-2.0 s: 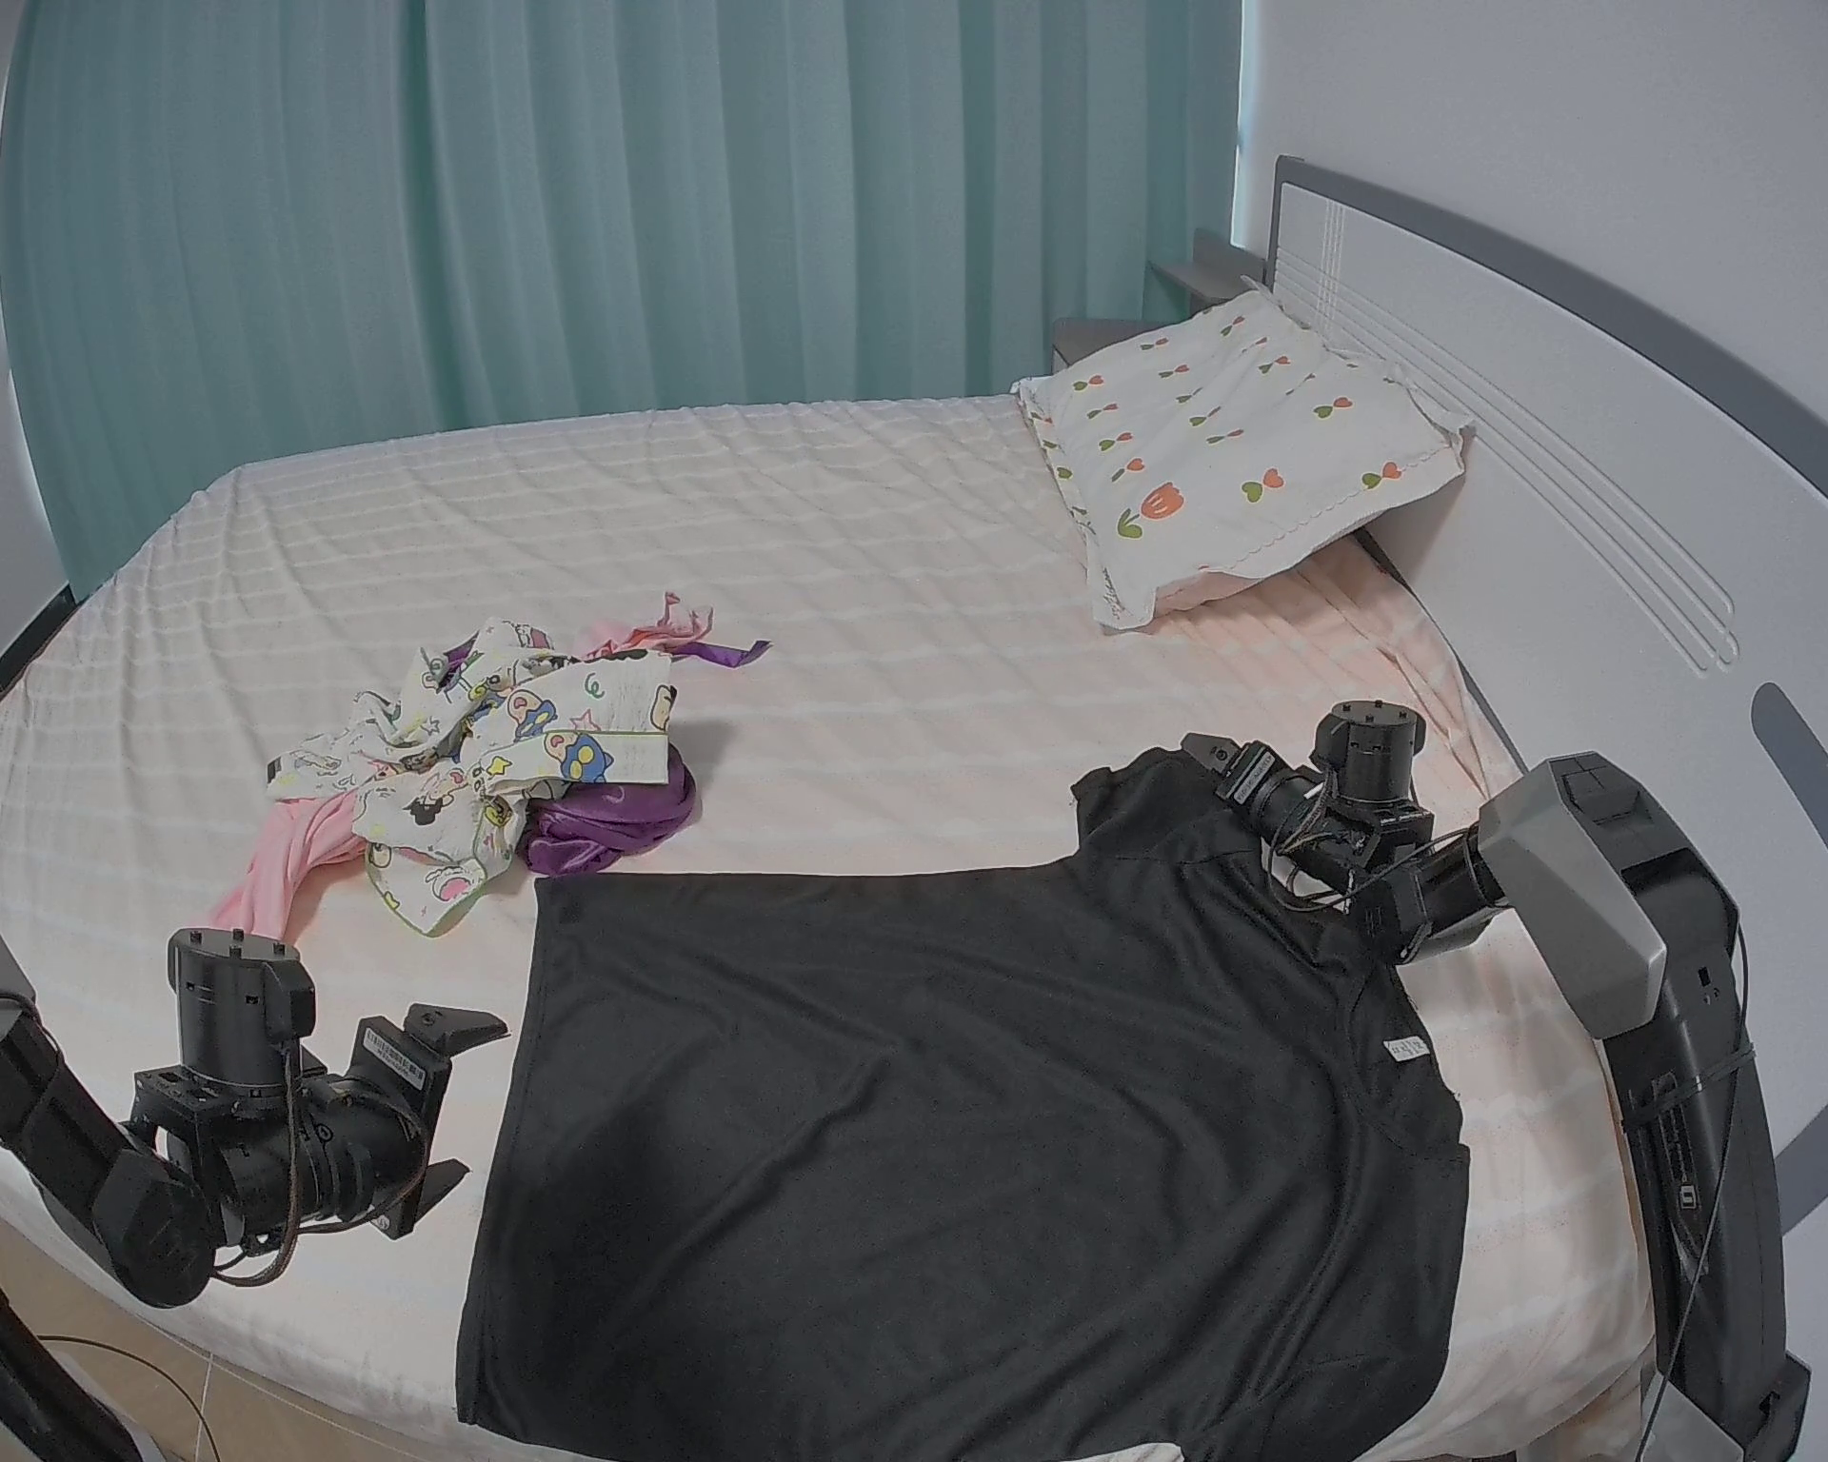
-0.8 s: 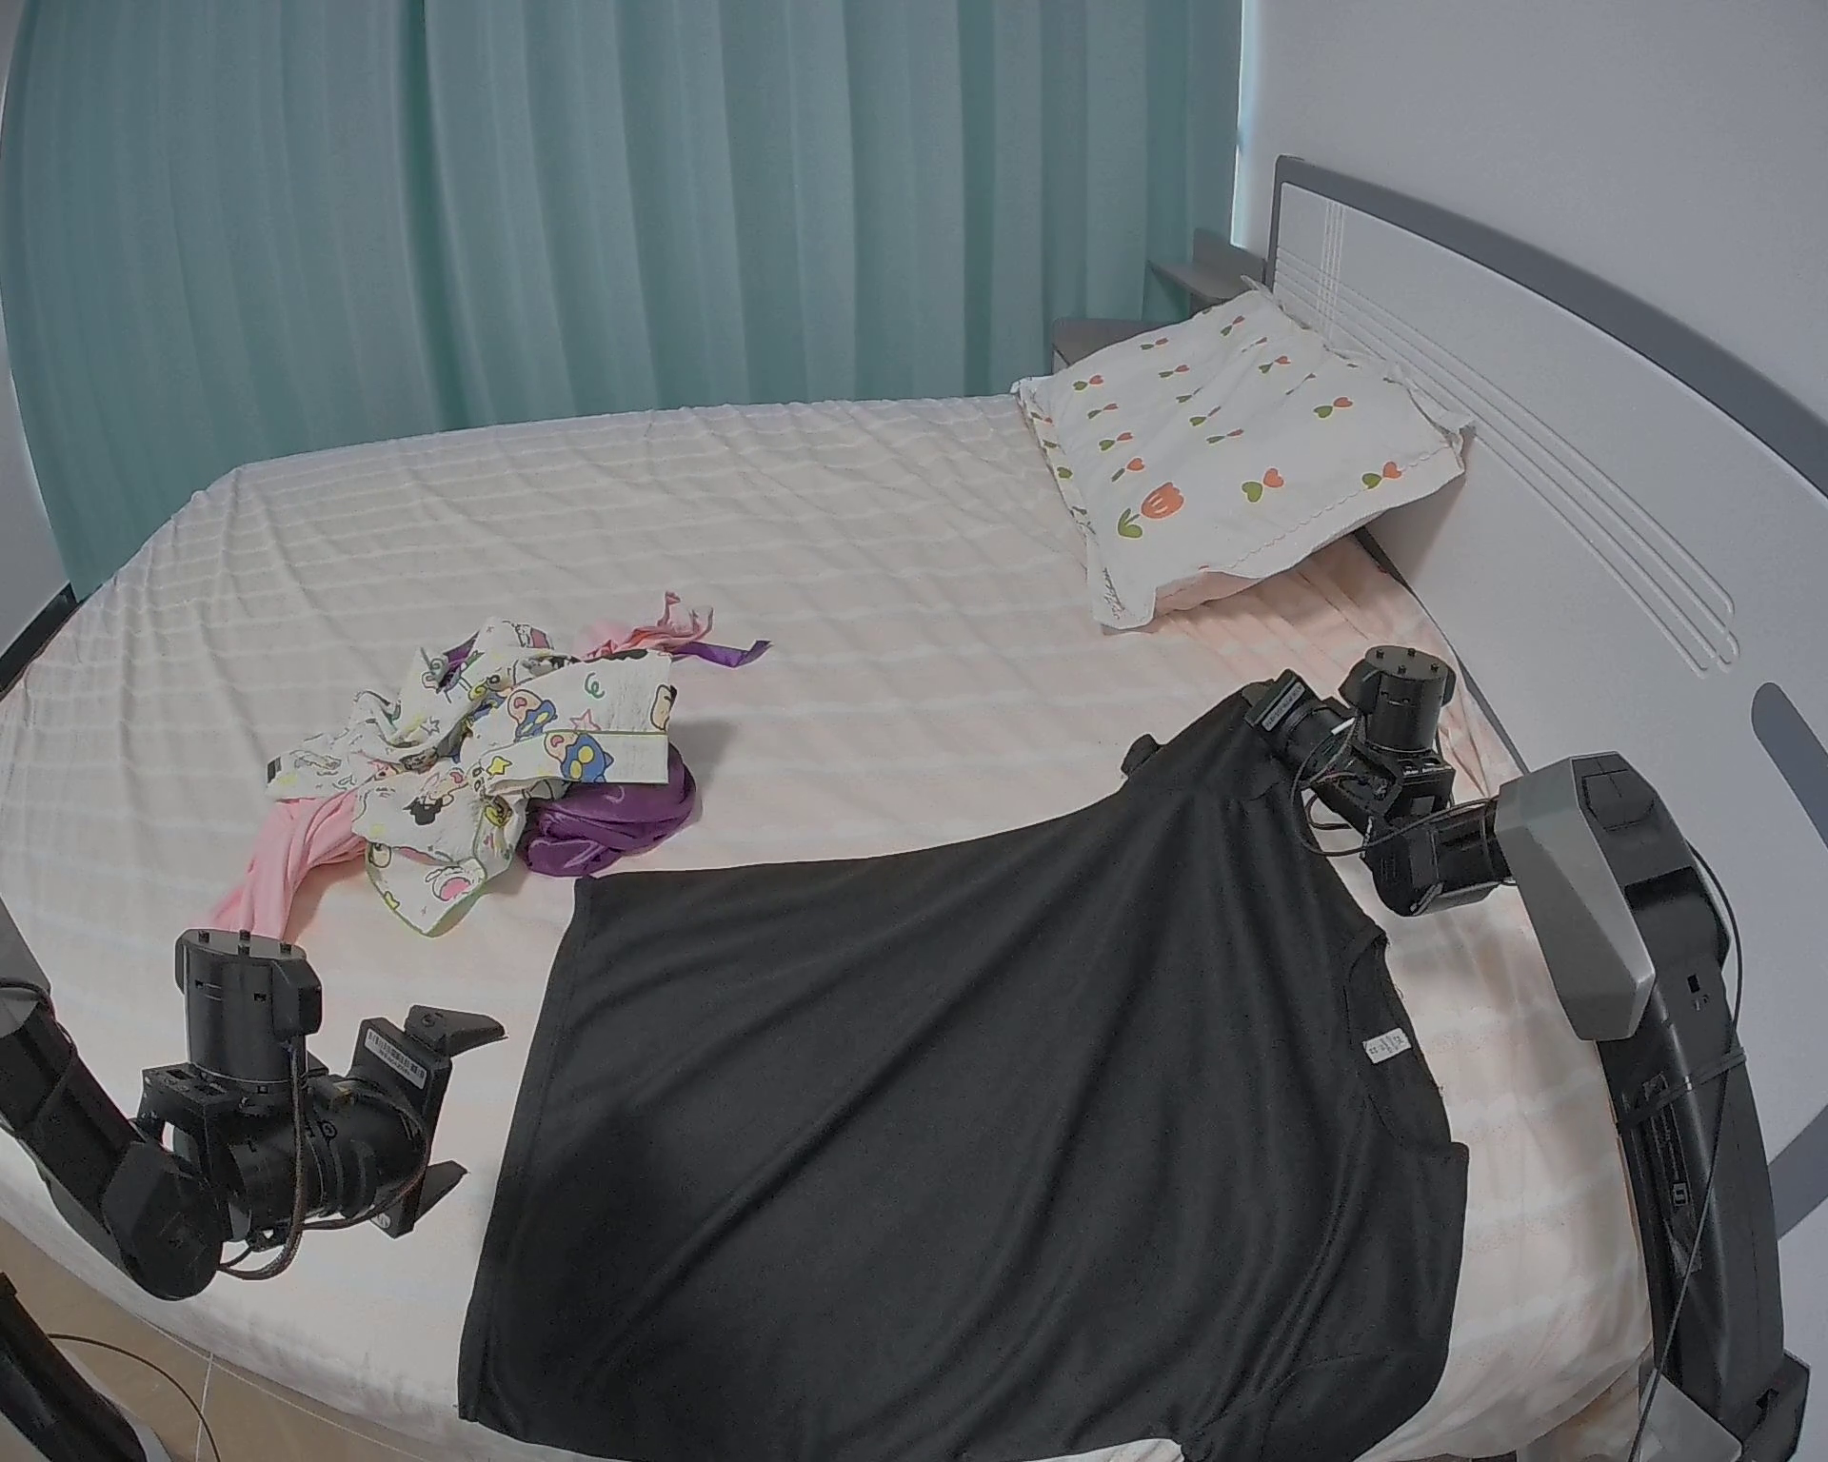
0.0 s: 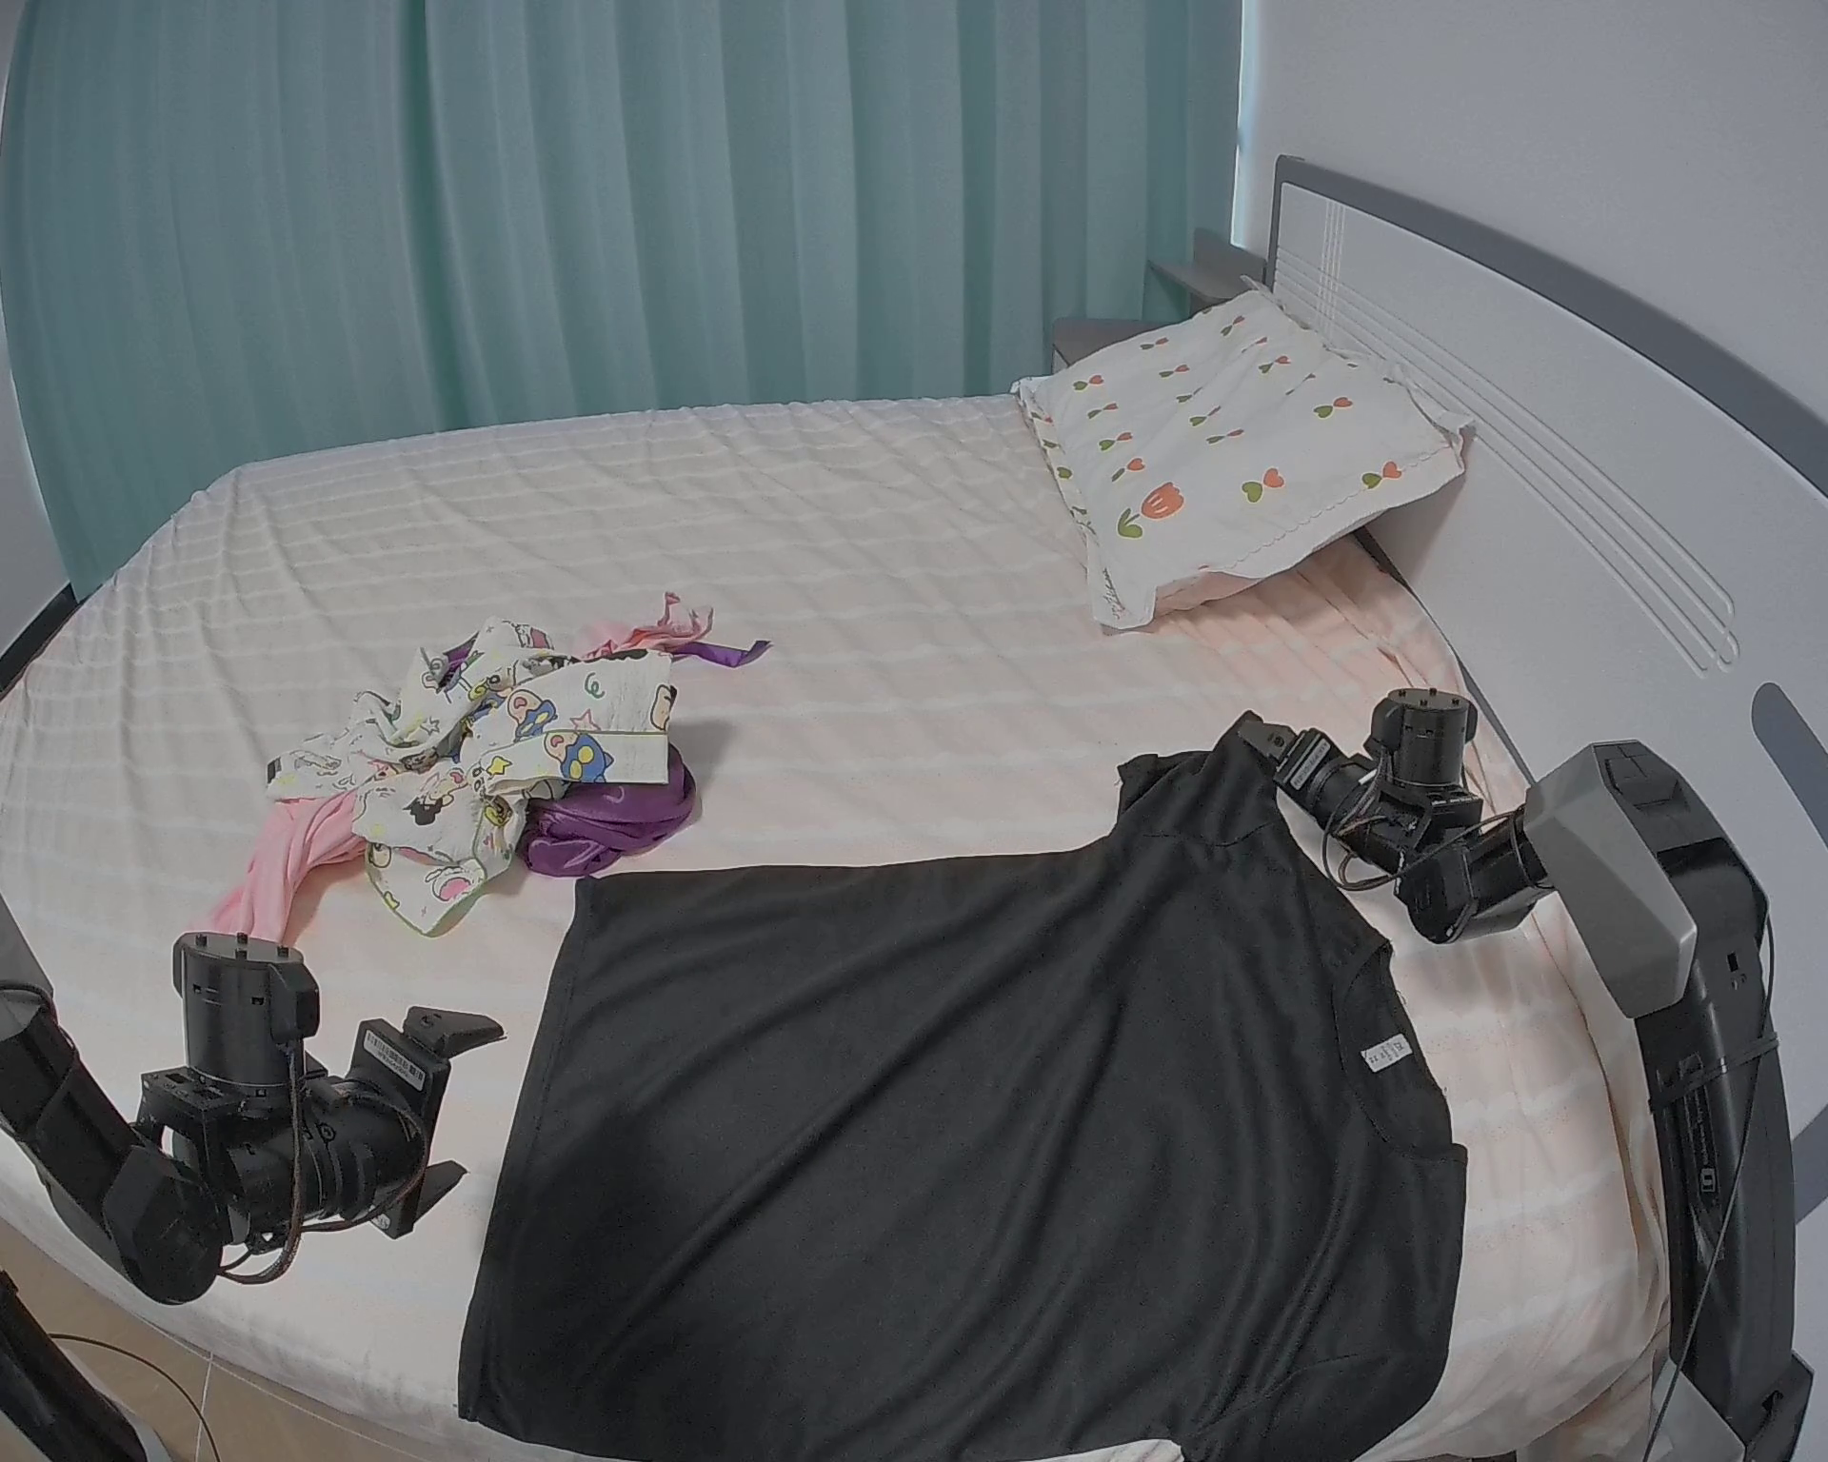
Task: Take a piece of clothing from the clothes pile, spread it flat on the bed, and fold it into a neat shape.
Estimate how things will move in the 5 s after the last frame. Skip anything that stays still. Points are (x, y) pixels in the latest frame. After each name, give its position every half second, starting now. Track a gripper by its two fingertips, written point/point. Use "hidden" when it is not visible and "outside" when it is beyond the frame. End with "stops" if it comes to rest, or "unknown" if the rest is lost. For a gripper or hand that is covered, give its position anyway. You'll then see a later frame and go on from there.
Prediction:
black T-shirt: (991, 1134) (991, 1134) (991, 1134) (992, 1125) (1002, 1093) (1025, 1102) (1049, 1111) (1064, 1131) (1065, 1154) stops
robot's left gripper: (462, 1166)/(499, 1032) (461, 1157)/(496, 1024) (457, 1146)/(491, 1011) (458, 1155)/(493, 1020) (459, 1157)/(494, 1023) (459, 1147)/(494, 1013) (477, 1097)/(514, 963) (514, 998)/(573, 882) (584, 969)/(658, 871) (629, 945)/(705, 855) (652, 892)/(656, 886)
robot's right gripper: (1249, 729)/(1311, 793) (1276, 792)/(1346, 849) (1282, 874)/(1360, 933) (1338, 950)/(1399, 1027) (1339, 960)/(1399, 1038) (1335, 965)/(1396, 1042) (1329, 966)/(1390, 1043) (1327, 970)/(1388, 1047) (1320, 980)/(1383, 1056) (1307, 1000)/(1373, 1073) (1306, 1005)/(1372, 1077)

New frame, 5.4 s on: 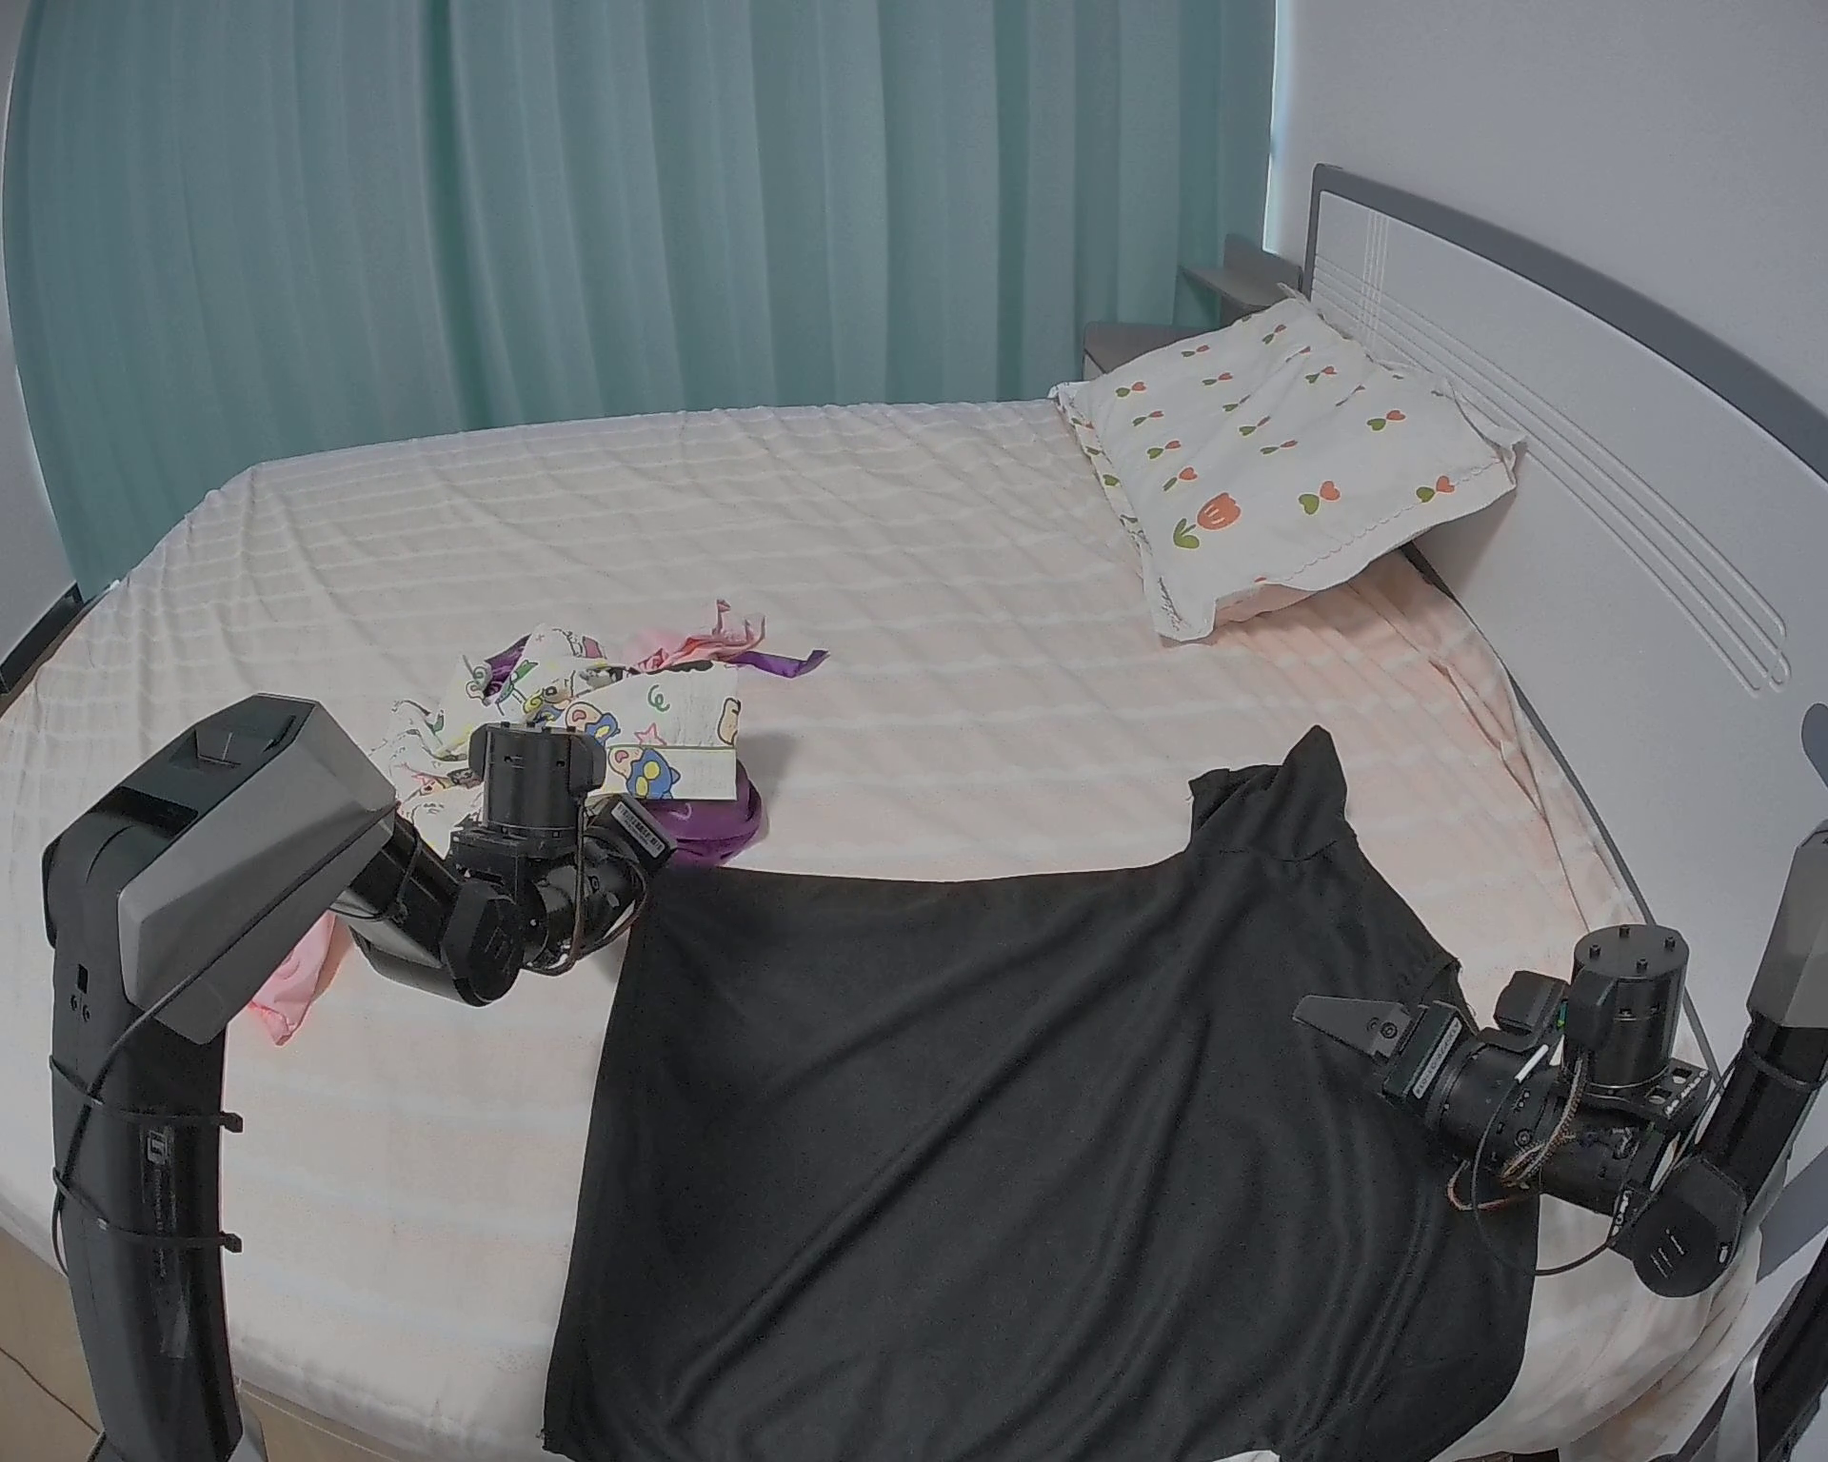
black T-shirt: (1060, 1145) (1051, 1136) (1043, 1131) (1038, 1136) (1035, 1131) (1043, 1091) (1050, 1050) (1049, 1001) stops
robot's left gripper: (647, 862)/(651, 857) (626, 844)/(630, 839) (590, 831)/(594, 827) (566, 829)/(570, 823) (518, 904)/(586, 813) (489, 991)/(565, 883) (492, 1147)/(576, 1041) (511, 1244)/(607, 1153) (553, 1214)/(652, 1128) (588, 1207)/(667, 1140) (572, 1218)/(577, 1213)
robot's right gripper: (1306, 1005)/(1372, 1078) (1302, 1012)/(1370, 1084) (1305, 994)/(1368, 1065) (1303, 1012)/(1367, 1081) (1308, 1003)/(1372, 1071) (1343, 992)/(1407, 1060) (1380, 1028)/(1448, 1098) (1365, 1058)/(1445, 1108) (1360, 1075)/(1437, 1125) (1364, 1073)/(1441, 1124) (1381, 1067)/(1458, 1120)

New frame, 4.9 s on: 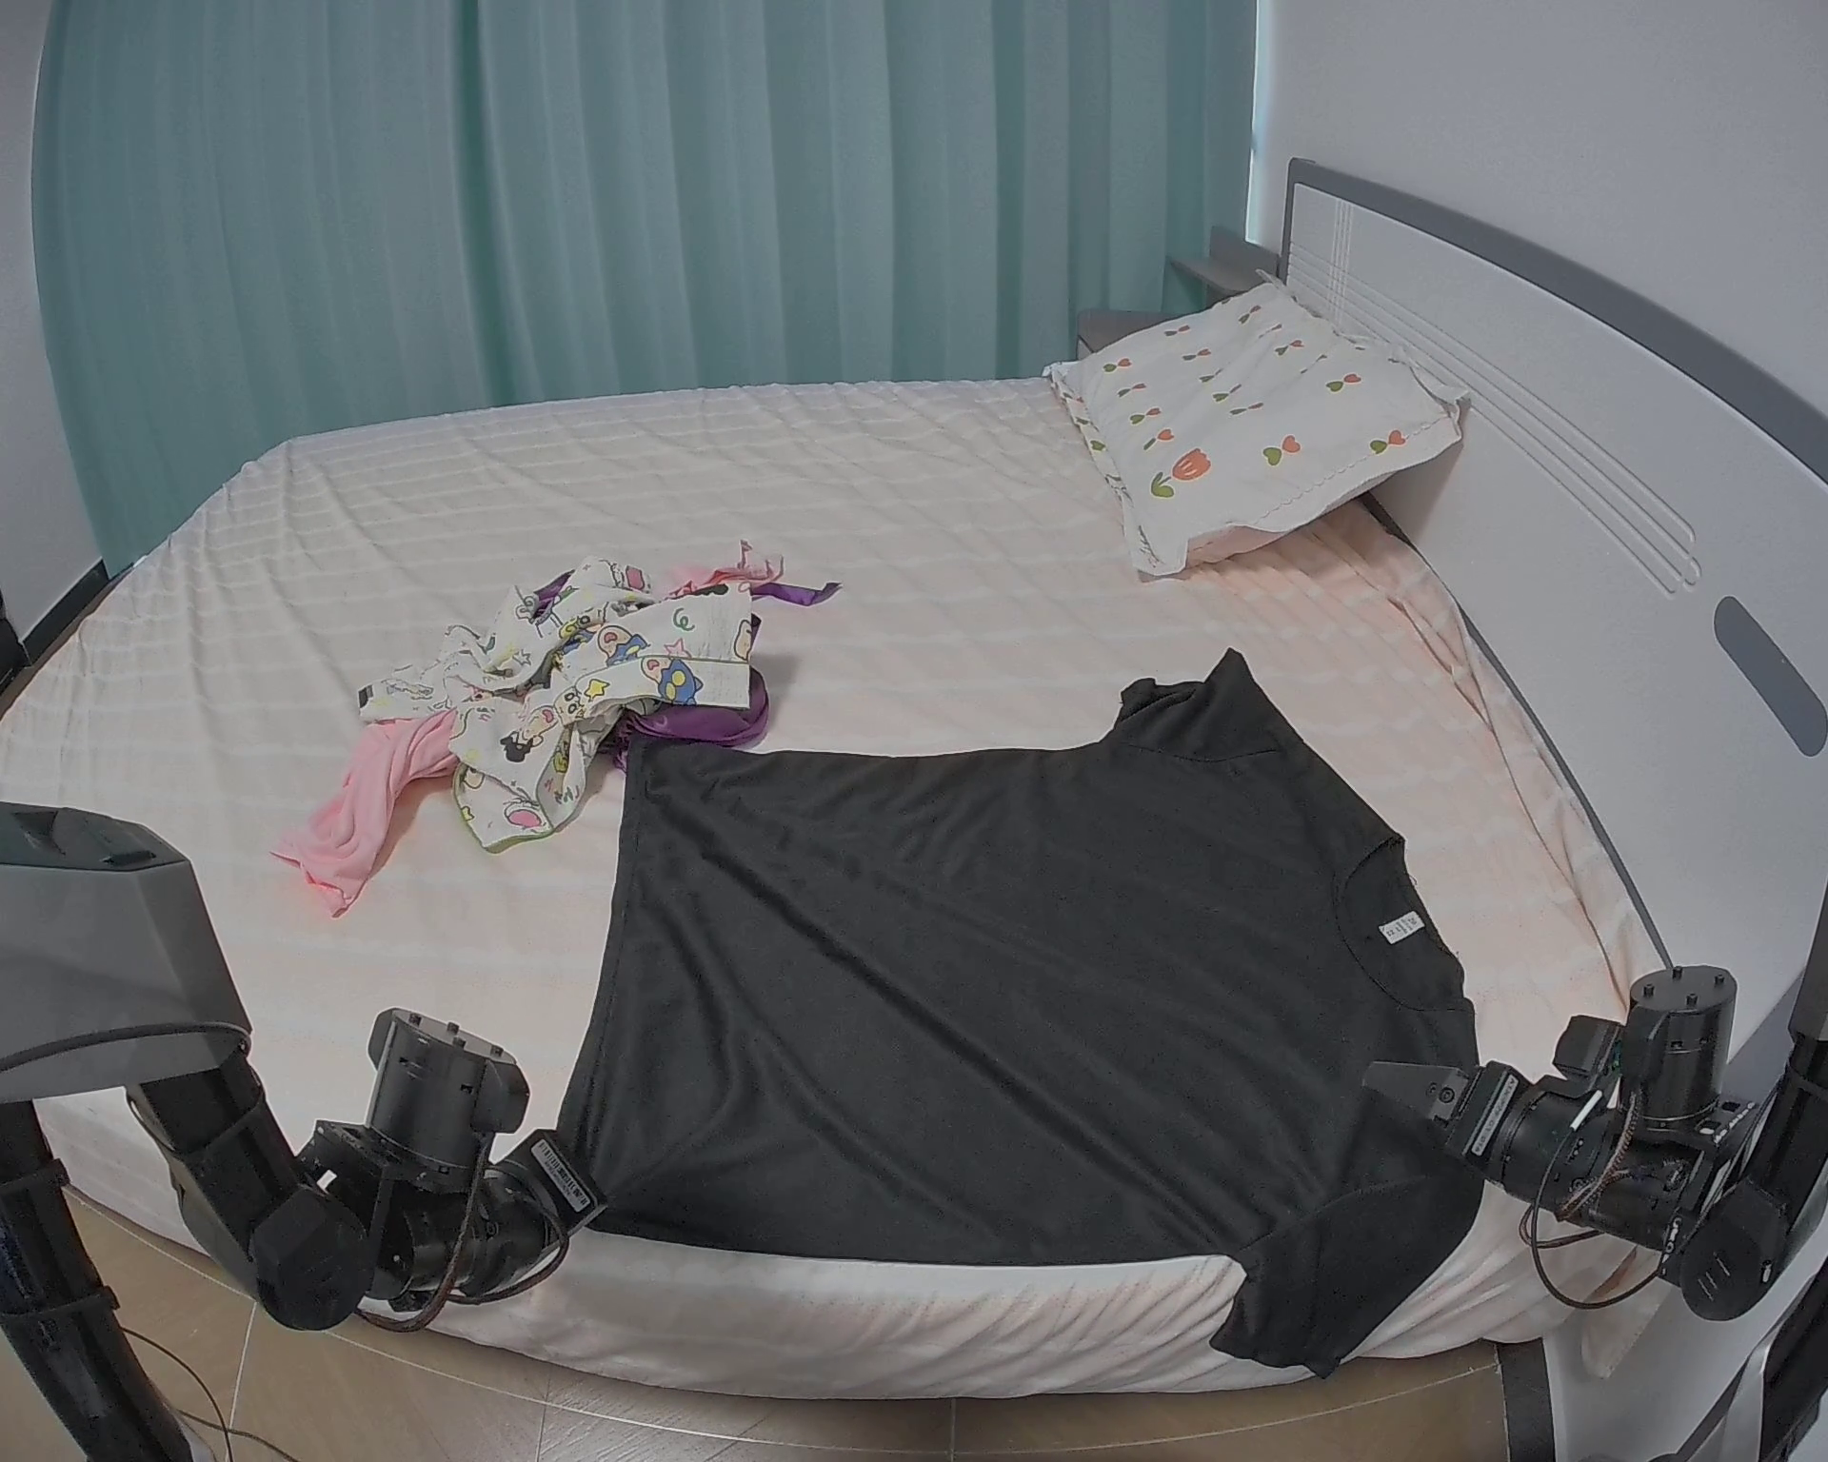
black T-shirt: (1040, 994) (1023, 999) (1020, 999) (1020, 997) (1020, 983) (1023, 959) (1025, 940) (1025, 942) (1025, 942) (1024, 948) (1022, 961)
robot's left gripper: (582, 1208)/(588, 1203) (521, 1229)/(527, 1224) (511, 1217)/(516, 1213) (516, 1208)/(521, 1204) (514, 1159)/(519, 1154) (520, 1107)/(524, 1102) (521, 1119)/(526, 1113) (520, 1142)/(524, 1136) stops
robot's right gripper: (1374, 1070)/(1451, 1122) (1390, 1082)/(1468, 1134) (1376, 1089)/(1458, 1129) (1389, 1098)/(1469, 1137) (1426, 1041)/(1431, 1044) (1372, 946)/(1387, 954) (1415, 967)/(1476, 1019) (1362, 1142)/(1433, 1196) (1299, 1201)/(1379, 1248) (1306, 1230)/(1345, 1251) (1367, 1244)/(1372, 1247)

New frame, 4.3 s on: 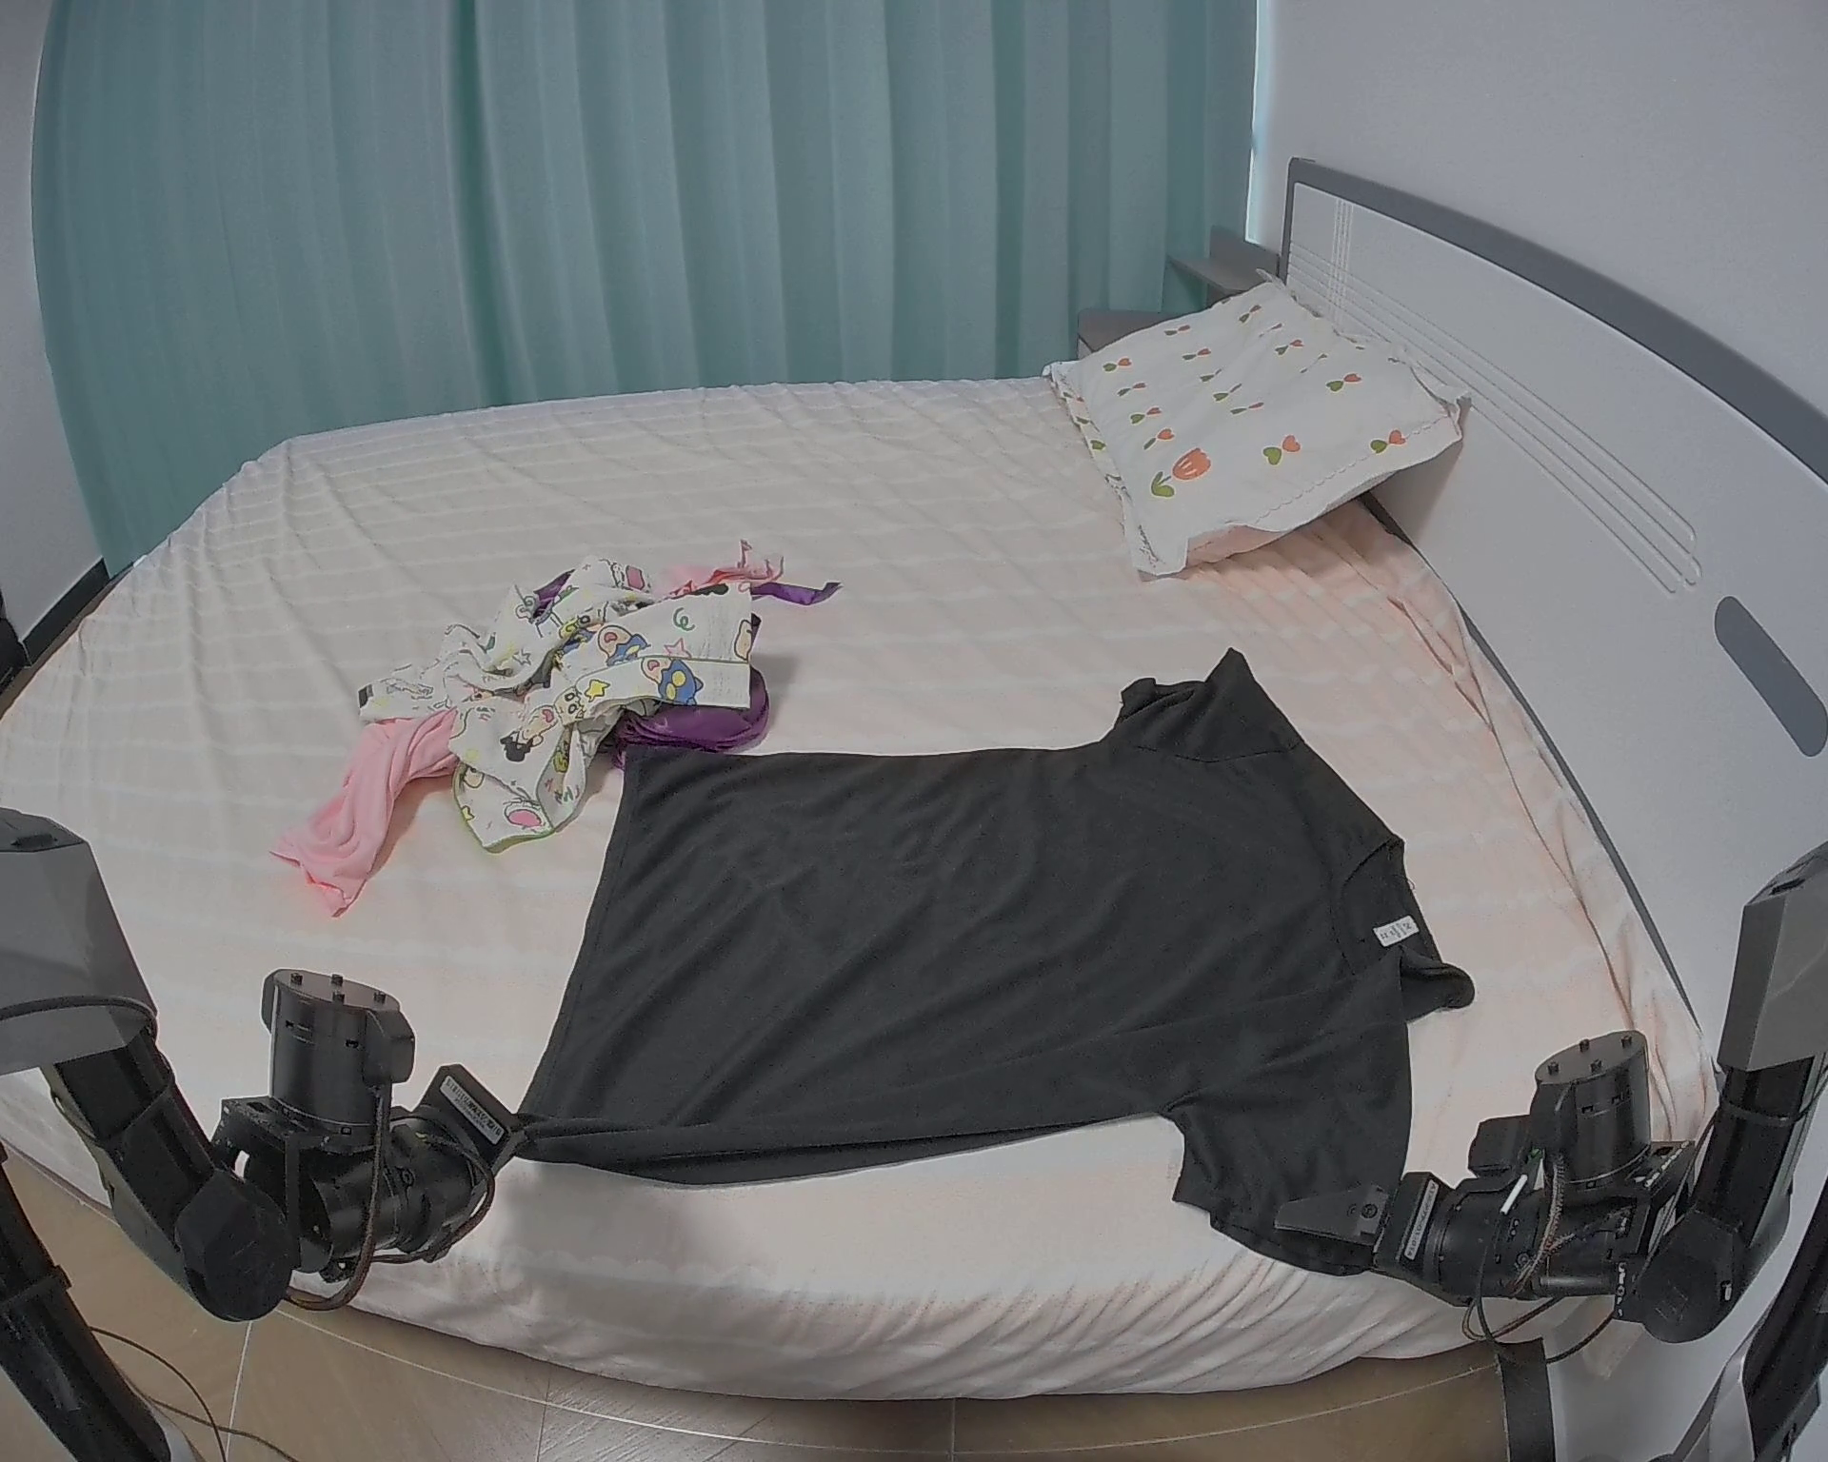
black T-shirt: (1025, 942) (1023, 955) (1021, 969) (1022, 984) (1027, 1002) (1030, 1006) (1032, 1007) (1034, 1006) (1034, 993) (1039, 967) (1035, 946)
robot's left gripper: (519, 1144)/(523, 1137) (516, 1151)/(520, 1145) (493, 1146)/(497, 1140) (478, 1168)/(482, 1162) (461, 1192)/(465, 1187) (460, 1218)/(465, 1214) (495, 1248)/(500, 1244) (505, 1190)/(510, 1185) (501, 1185)/(506, 1179) (498, 1116)/(502, 1109) (491, 1044)/(494, 1036)
robot's right gripper: (1284, 1211)/(1365, 1257) (1348, 1246)/(1352, 1248) (1404, 1264)/(1409, 1266) (1425, 1315)/(1431, 1316) (1414, 1340)/(1420, 1341) (1461, 1364)/(1466, 1364) (1506, 1288)/(1511, 1290) (1516, 1235)/(1520, 1236) (1521, 1182)/(1525, 1184) (1497, 1041)/(1502, 1044) (1442, 888)/(1448, 892)

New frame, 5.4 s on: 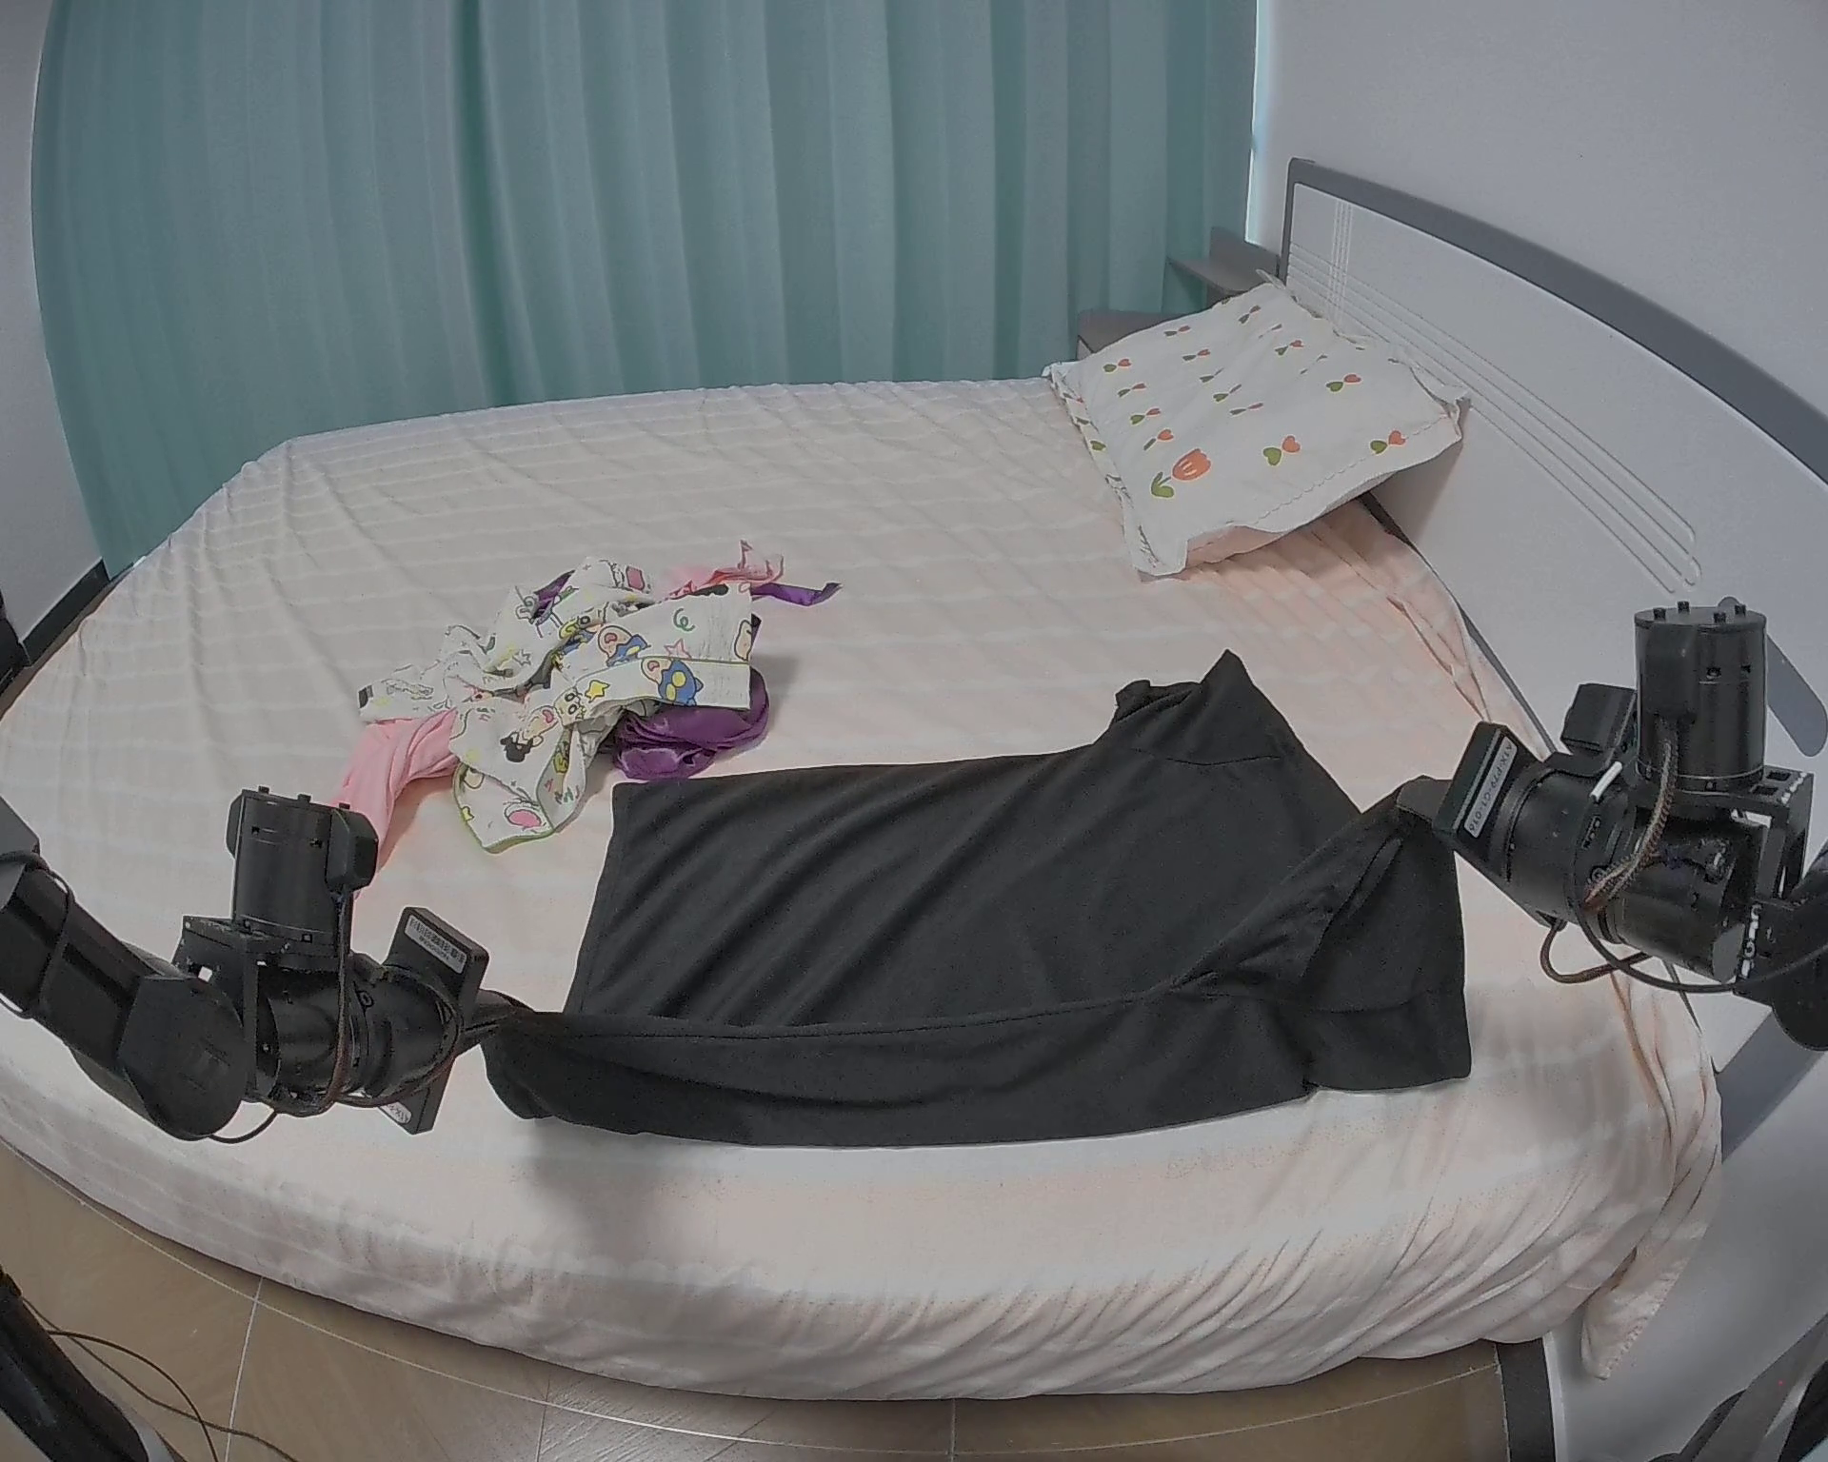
black T-shirt: (1028, 937) (1028, 934) (1028, 932) (1028, 931) (1028, 931) (1043, 930) (1067, 929) (1091, 928) (1107, 985) (1115, 1011) (1115, 1016)
robot's left gripper: (504, 1016)/(506, 1008) (527, 1016)/(529, 1008) (546, 990)/(550, 982) (523, 1036)/(560, 909) (489, 1066)/(525, 933) (486, 1107)/(526, 972) (486, 1126)/(529, 994) (482, 1134)/(525, 1001) (517, 1135)/(565, 1002) (577, 1095)/(658, 989) (620, 1142)/(715, 1056)
robot's right gripper: (1407, 792)/(1412, 797) (1385, 752)/(1390, 757) (1359, 744)/(1364, 749) (1346, 780)/(1351, 784) (1381, 920)/(1399, 934) (1372, 953)/(1460, 1022) (1392, 955)/(1469, 1028) stops

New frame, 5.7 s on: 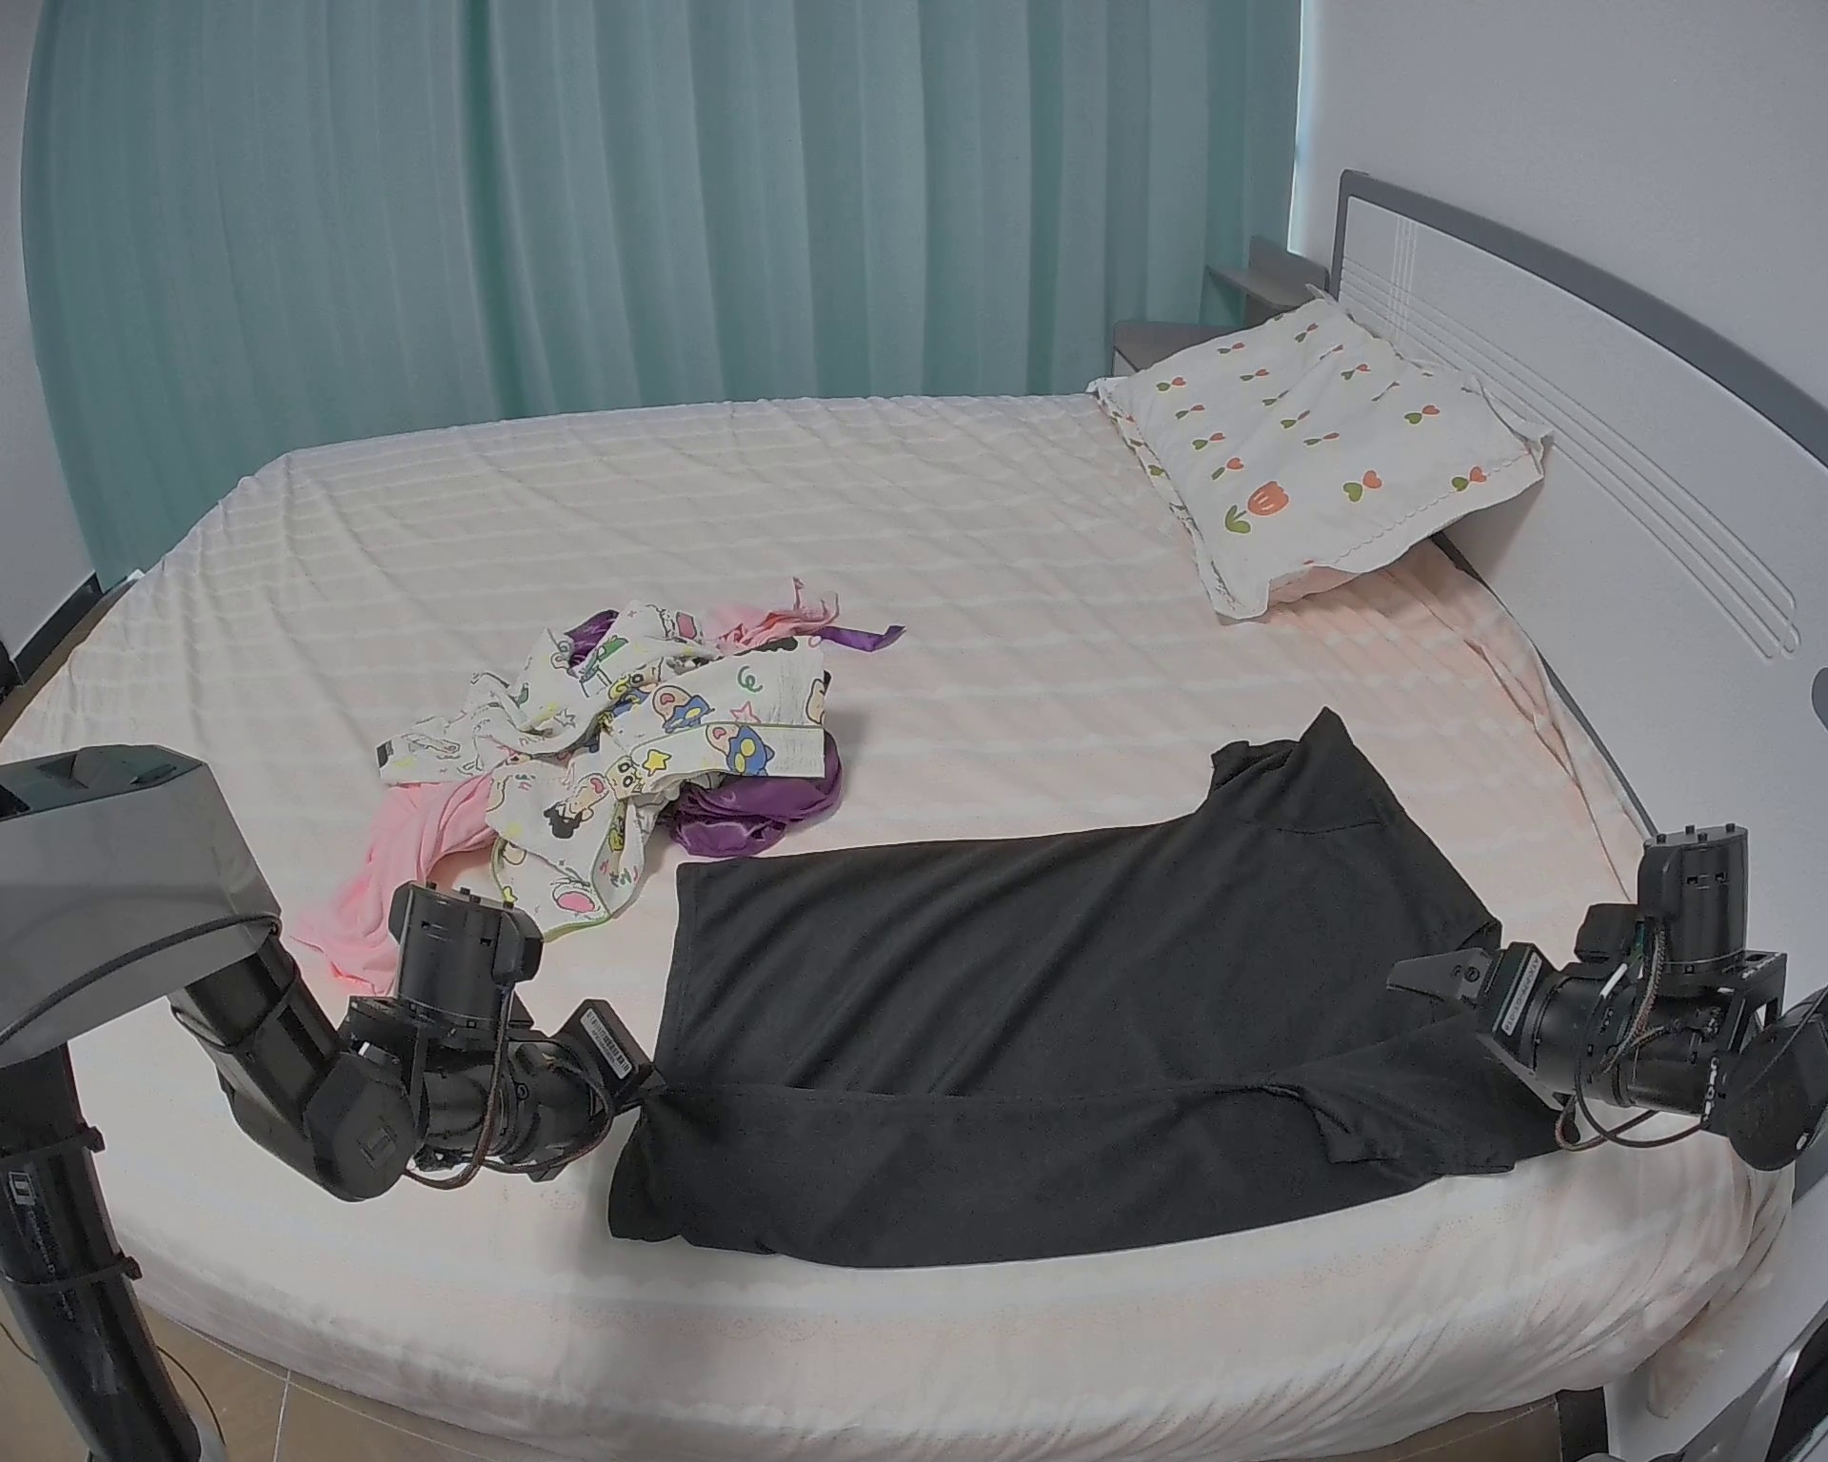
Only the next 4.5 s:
robot's left gripper: (656, 1087)/(661, 1082) (649, 1092)/(654, 1087) (647, 1080)/(651, 1074) (639, 1082)/(643, 1076) (640, 1084)/(645, 1078) (640, 1086)/(645, 1080) (634, 1089)/(638, 1083) (644, 1049)/(648, 1044) (645, 1066)/(649, 1060) (620, 1097)/(682, 1008)
robot's right gripper: (1398, 973)/(1476, 1044) (1446, 935)/(1522, 986) (1464, 957)/(1520, 983) (1450, 987)/(1502, 1006) (1445, 995)/(1494, 1015) (1476, 1007)/(1478, 1008) (1507, 952)/(1509, 954) (1508, 947)/(1510, 949) (1505, 954)/(1508, 956) (1488, 937)/(1518, 968)

